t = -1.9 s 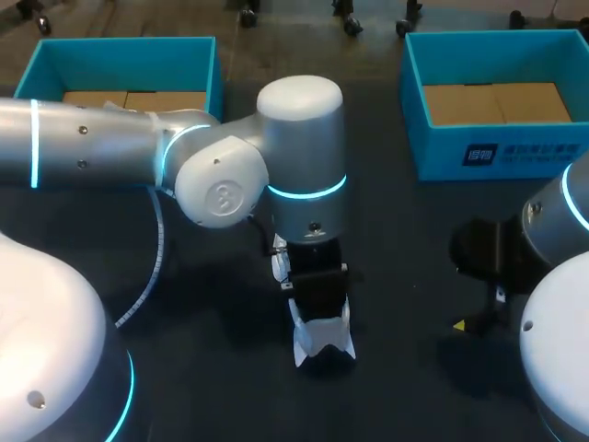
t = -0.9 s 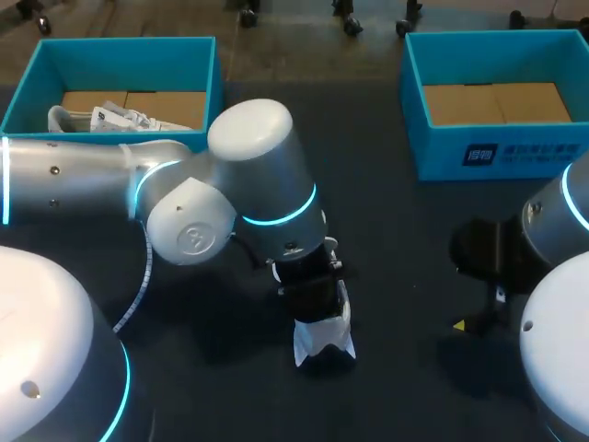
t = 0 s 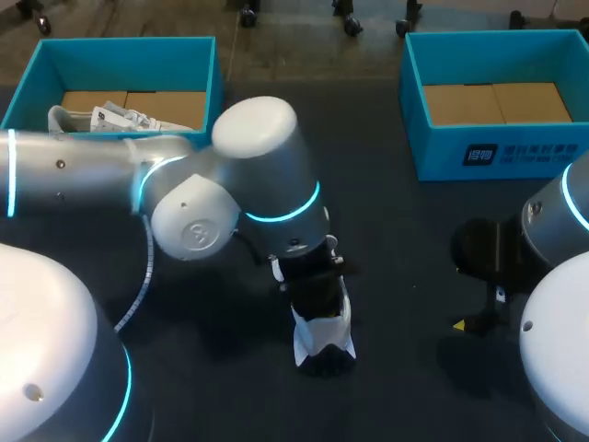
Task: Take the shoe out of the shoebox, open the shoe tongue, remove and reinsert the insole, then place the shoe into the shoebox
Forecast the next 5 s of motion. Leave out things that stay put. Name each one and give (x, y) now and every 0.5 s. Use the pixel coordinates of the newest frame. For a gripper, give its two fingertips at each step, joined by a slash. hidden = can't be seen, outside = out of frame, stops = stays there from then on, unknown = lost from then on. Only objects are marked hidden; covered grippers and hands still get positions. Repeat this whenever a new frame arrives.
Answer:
robot's left gripper: (327, 317)/(327, 317) (323, 319)/(323, 319) (326, 303)/(326, 303) (325, 297)/(310, 301) (341, 290)/(293, 303) (346, 278)/(297, 292) (343, 247)/(297, 264) (322, 199)/(288, 215) (310, 229)/(289, 237) (318, 273)/(302, 278) (321, 270)/(303, 275)

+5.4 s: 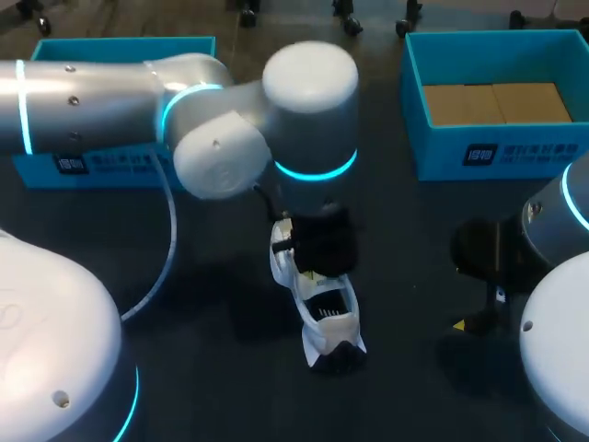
white and beige sneaker: (318, 292) (318, 292) (318, 292) (318, 292) (318, 292) (318, 292) (318, 292) (316, 291) (305, 271) (289, 241) (271, 201)
robot's left gripper: (327, 269)/(311, 275) (328, 239)/(290, 265) (325, 236)/(288, 275) (323, 249)/(303, 297) (323, 295)/(326, 348) (327, 315)/(336, 370) (330, 322)/(343, 373) (329, 338)/(338, 369) (332, 350)/(334, 359) (314, 318)/(316, 326) (287, 258)/(287, 266)
robot's right gripper: (461, 326)/(463, 275) (461, 326)/(463, 275) (461, 326)/(463, 275) (461, 326)/(463, 276) (504, 327)/(498, 276) (517, 327)/(509, 275) stops

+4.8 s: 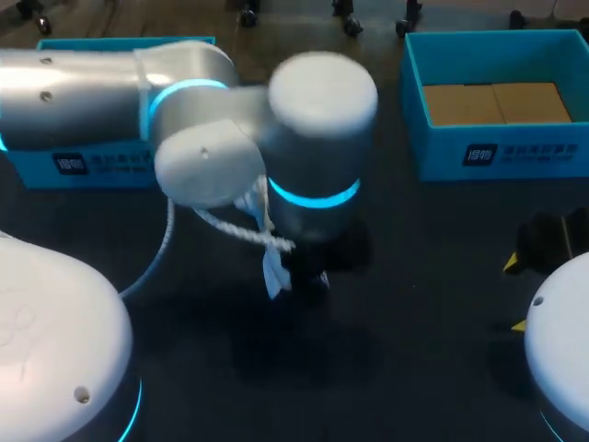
white and beige sneaker: (280, 222) (258, 169) (224, 121) (185, 86) (159, 60) (117, 31) (103, 17) (99, 14) (87, 11) (87, 14) (90, 18)
robot's left gripper: (299, 293)/(300, 301) (257, 204)/(255, 212) (233, 188)/(231, 195) (166, 129)/(162, 135) (152, 126)/(148, 132) (99, 66)/(96, 71) (86, 48)/(83, 53) (66, 46)/(62, 50) (46, 42)/(39, 46) (34, 40)/(26, 42) (19, 33)/(11, 34)

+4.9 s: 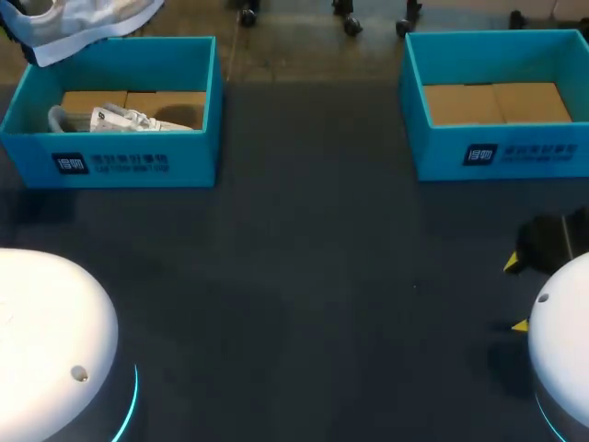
white and beige sneaker: (87, 17) (91, 20) (99, 21) (107, 47) (114, 67) (121, 65) (123, 67) (133, 78) (135, 82) (137, 90) (138, 94)
robot's left gripper: (20, 35)/(12, 36) (22, 33)/(15, 32) (26, 26)/(19, 25) (35, 49)/(28, 47) (45, 67)/(38, 66) (54, 65)/(48, 63) (57, 66)/(50, 64) (69, 78)/(62, 76) (74, 83)/(67, 81) (78, 92)/(71, 90) (81, 99)/(75, 97)

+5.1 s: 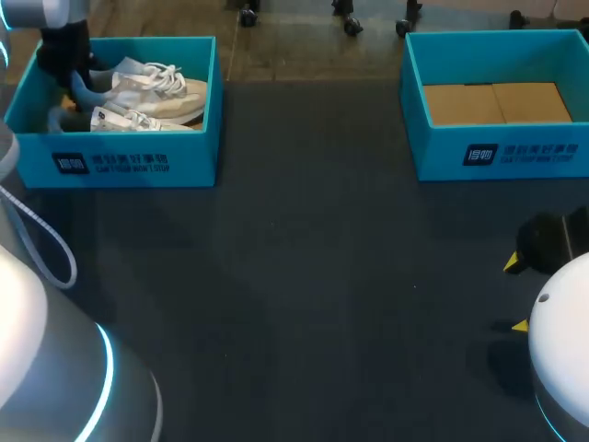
robot's left gripper: (82, 100)/(75, 98) (98, 89)/(65, 83) (92, 73)/(54, 67) (76, 82)/(34, 75) (77, 88)/(33, 81) (70, 107)/(26, 102) (74, 124)/(34, 120) (76, 130)/(43, 128) (73, 142)/(46, 140) (64, 146)/(54, 145) (56, 142)/(48, 142)

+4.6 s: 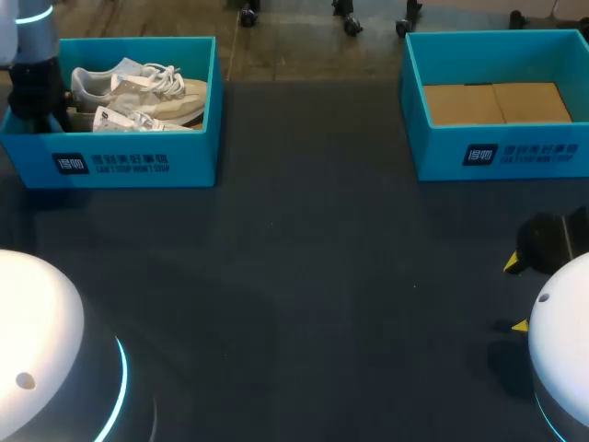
white sneaker with black N logo: (126, 135) (123, 129) (118, 121) (112, 104) (107, 82) (101, 71) (110, 117) (119, 162) (150, 218) (192, 270) (221, 285)
robot's left gripper: (63, 146)/(55, 145) (55, 141)/(47, 140) (52, 127)/(44, 127) (46, 111)/(39, 111) (38, 90)/(31, 91) (25, 70)/(17, 70) (11, 95)/(2, 95) (19, 157)/(9, 157) (51, 209)/(42, 209) (100, 258)/(92, 257) (103, 261)/(95, 261)

